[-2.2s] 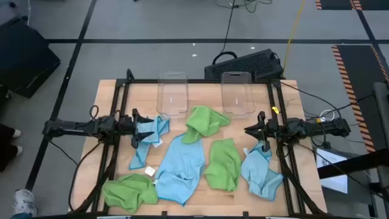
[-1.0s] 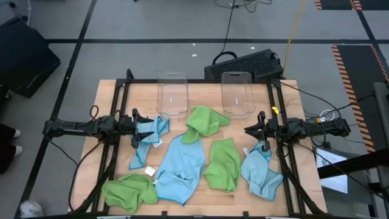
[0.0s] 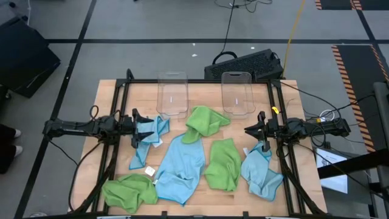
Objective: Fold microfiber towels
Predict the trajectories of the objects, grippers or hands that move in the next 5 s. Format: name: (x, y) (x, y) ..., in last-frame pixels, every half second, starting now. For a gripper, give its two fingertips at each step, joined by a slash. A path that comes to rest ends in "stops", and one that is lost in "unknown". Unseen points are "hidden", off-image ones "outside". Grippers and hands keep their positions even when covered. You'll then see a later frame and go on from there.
robot's right gripper: (243, 133)/(243, 131) (243, 133)/(243, 131) (243, 133)/(243, 131) (243, 133)/(243, 131) (243, 133)/(243, 131) (243, 132)/(243, 130) (250, 125)/(249, 123) (247, 124)/(247, 122) (232, 135)/(232, 132) (227, 161)/(226, 158) (226, 153)/(226, 151)

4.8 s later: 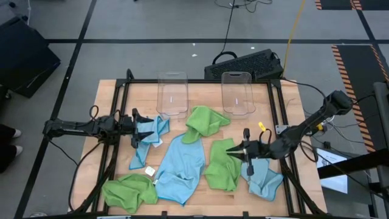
robot's left gripper: (155, 122)/(155, 133) (154, 120)/(154, 131) (155, 123)/(154, 133) (154, 121)/(153, 133) (154, 121)/(153, 133) (154, 121)/(153, 131) (148, 121)/(148, 122) (147, 120)/(147, 120) (165, 136)/(165, 136) (172, 145)/(172, 146) (176, 149)/(175, 150)

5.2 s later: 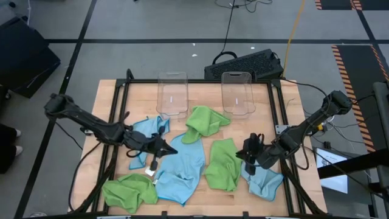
light blue microfiber towel: (261, 172) (261, 172) (261, 172) (261, 173) (261, 173) (260, 173) (247, 163) (227, 153) (223, 161) (223, 168) (218, 174)
robot's left gripper: (178, 153)/(178, 154) (181, 155)/(181, 156) (181, 155)/(181, 156) (181, 154)/(181, 155) (181, 154)/(181, 155) (181, 154)/(181, 155) (181, 154)/(181, 155) (182, 152)/(181, 153) (183, 148)/(183, 151) (184, 144)/(183, 154) (190, 146)/(189, 159)
robot's right gripper: (236, 156)/(237, 154) (250, 166)/(252, 162) (258, 162)/(262, 156) (259, 159)/(264, 153) (256, 164)/(259, 159) (251, 162)/(251, 161) (235, 150)/(235, 150) (229, 141)/(229, 141) (231, 138)/(231, 138) (221, 149)/(221, 149) (213, 167)/(213, 167)

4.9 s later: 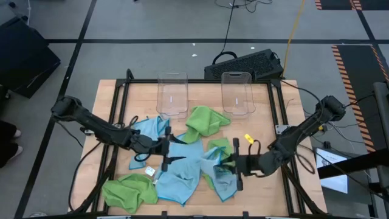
robot's left gripper: (188, 145)/(187, 158) (196, 146)/(195, 159) (201, 154)/(199, 167) (211, 178)/(205, 191) (204, 182)/(198, 194) (190, 171)/(186, 183) (186, 171)/(183, 183) (187, 167)/(186, 177) (188, 172)/(187, 178) stops
robot's right gripper: (214, 164)/(214, 164) (213, 175)/(213, 175) (210, 173)/(210, 172) (216, 161)/(216, 160) (238, 165)/(238, 164) stops

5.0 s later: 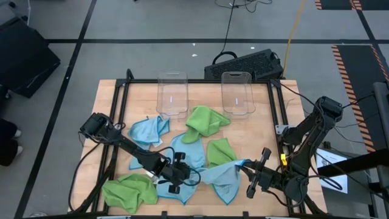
light blue microfiber towel: (220, 178) (220, 178) (219, 178) (212, 175) (209, 174) (207, 175) (204, 173) (202, 175) (201, 178) stops
robot's left gripper: (188, 172)/(187, 178) (190, 175)/(189, 178) (187, 173)/(187, 174) (181, 165)/(181, 165) (173, 162)/(173, 162) (174, 162)/(174, 162) (172, 154)/(172, 154) (169, 157)/(169, 157) (169, 175)/(169, 175) (165, 184)/(165, 184) (165, 188)/(165, 188)
robot's right gripper: (236, 162)/(236, 162) (236, 163)/(236, 162) (236, 162)/(236, 162) (235, 160)/(235, 160) (234, 160)/(235, 159) (231, 171)/(231, 170) (228, 164)/(228, 164) (224, 173)/(224, 170) (225, 188)/(225, 181) (232, 200)/(231, 192) (238, 187)/(240, 180)

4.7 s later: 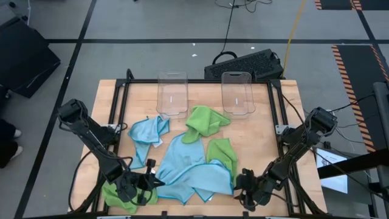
robot's right gripper: (234, 198)/(234, 189) (235, 176)/(237, 168) (225, 171)/(226, 163) (222, 190)/(221, 180) (229, 178)/(231, 170) (229, 176)/(230, 169) (225, 177)/(226, 170) (219, 189)/(219, 181) (215, 194)/(216, 185) (209, 200)/(208, 190) (202, 198)/(201, 192)

